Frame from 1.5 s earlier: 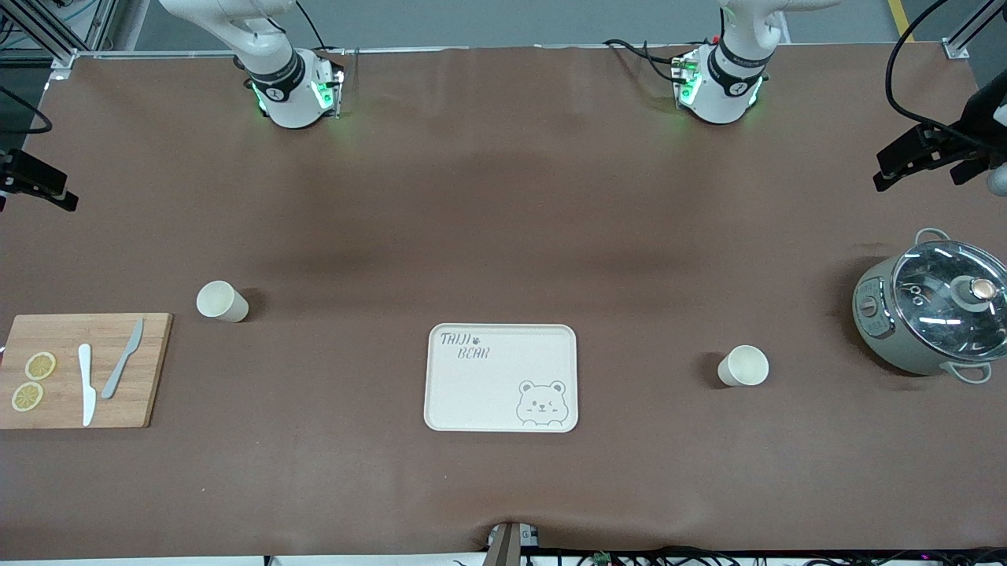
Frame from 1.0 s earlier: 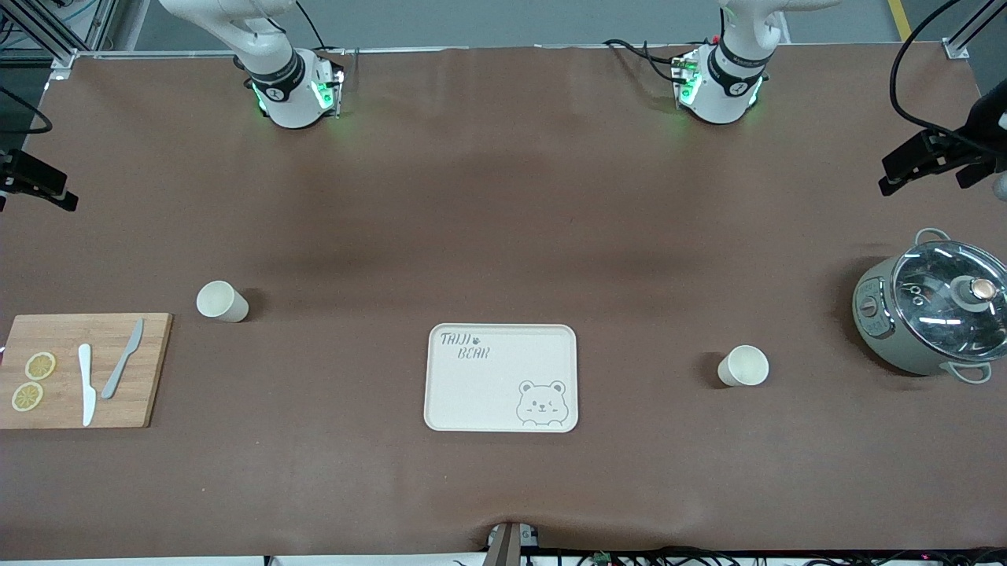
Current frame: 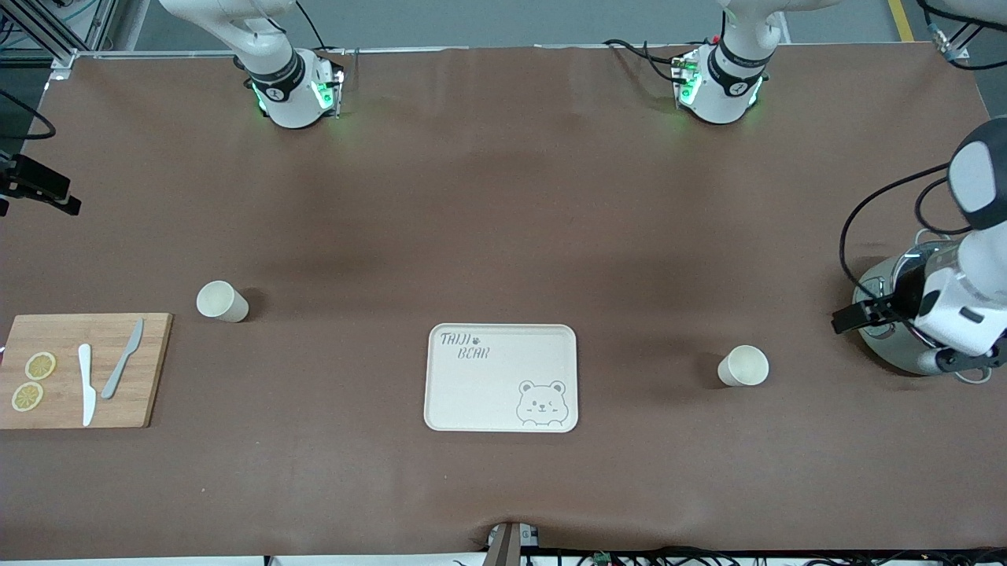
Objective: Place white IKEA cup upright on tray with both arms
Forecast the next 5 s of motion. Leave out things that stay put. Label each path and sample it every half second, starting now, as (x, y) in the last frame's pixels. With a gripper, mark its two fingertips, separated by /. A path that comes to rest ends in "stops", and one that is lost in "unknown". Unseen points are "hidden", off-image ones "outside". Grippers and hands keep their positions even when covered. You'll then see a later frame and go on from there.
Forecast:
white cup: (743, 366) (743, 366) (743, 366) (741, 364) (738, 360) (713, 363) (634, 356) (588, 354) (563, 359) (557, 366) (557, 366)
robot's left gripper: (840, 326)/(896, 315) (779, 367)/(828, 356) (761, 372)/(806, 361) (750, 363)/(789, 354) (753, 359)/(761, 357) (730, 363)/(732, 363) (650, 356)/(653, 356) (598, 349)/(600, 349) (570, 357)/(572, 357) (562, 361)/(575, 356) (580, 369)/(622, 350)
robot's right gripper: (10, 210)/(76, 209) (10, 211)/(76, 210) (10, 212)/(77, 211) (8, 223)/(75, 222) (8, 224)/(75, 223) (24, 238)/(89, 237) (64, 261)/(121, 262) (68, 274)/(118, 280) (86, 300)/(134, 306) (133, 321)/(173, 325) (161, 316)/(197, 319)

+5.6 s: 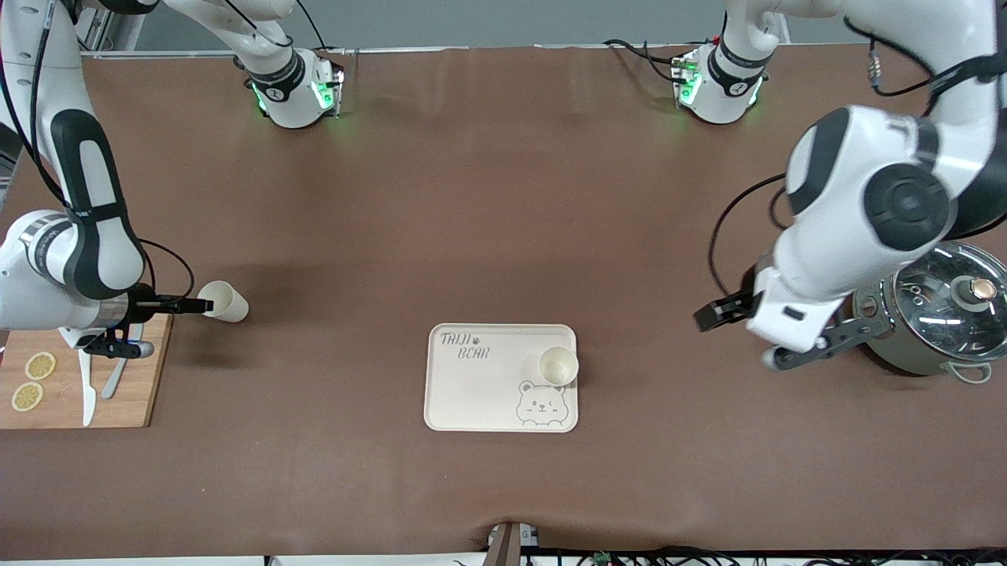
white cup: (222, 302) (222, 302) (223, 301) (230, 306) (293, 320) (364, 335) (415, 350) (430, 358) (440, 354) stops
robot's left gripper: (707, 324)/(760, 305) (799, 258)/(862, 249) (829, 213)/(895, 209) (843, 192)/(909, 189) (878, 195)/(946, 189) (904, 202)/(973, 194) (908, 193)/(978, 184) (905, 196)/(975, 186) stops
robot's right gripper: (175, 303)/(210, 305) (182, 299)/(210, 301) (202, 295)/(208, 296) (205, 299)/(206, 299) (274, 309)/(275, 309) (357, 324)/(358, 324) (406, 338)/(407, 339) (428, 343)/(429, 344) (435, 334)/(441, 342) (425, 325)/(447, 358) (402, 342)/(423, 380)

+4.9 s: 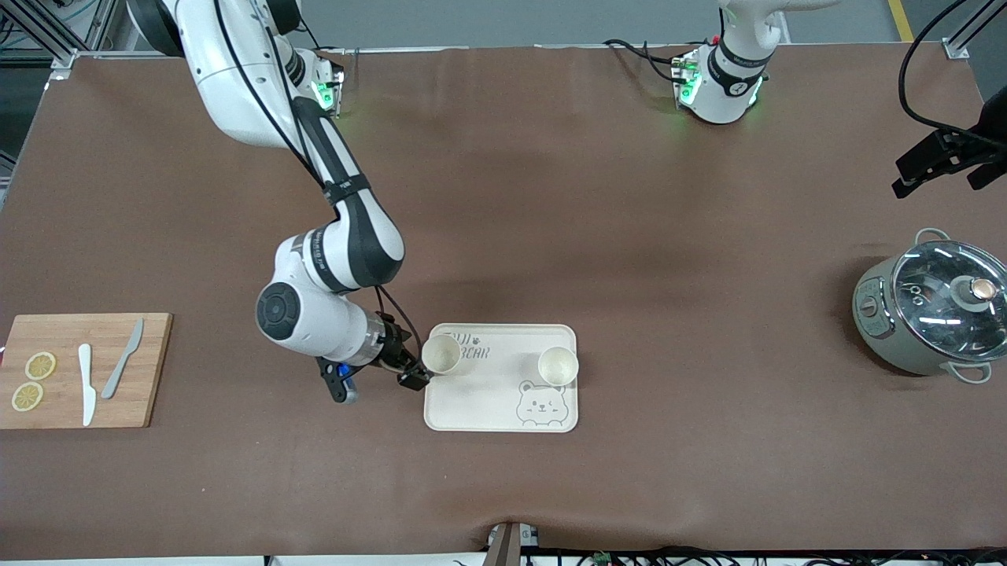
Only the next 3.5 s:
robot's left gripper: (899, 193)/(968, 185) (885, 189)/(954, 182) (861, 183)/(931, 180) (867, 182)/(937, 178) stops
robot's right gripper: (409, 338)/(430, 375) (328, 331)/(347, 375) (232, 291)/(253, 334) (143, 255)/(174, 287) (55, 239)/(110, 251) (29, 206)/(91, 209) (36, 206)/(100, 207) (33, 203)/(98, 203)

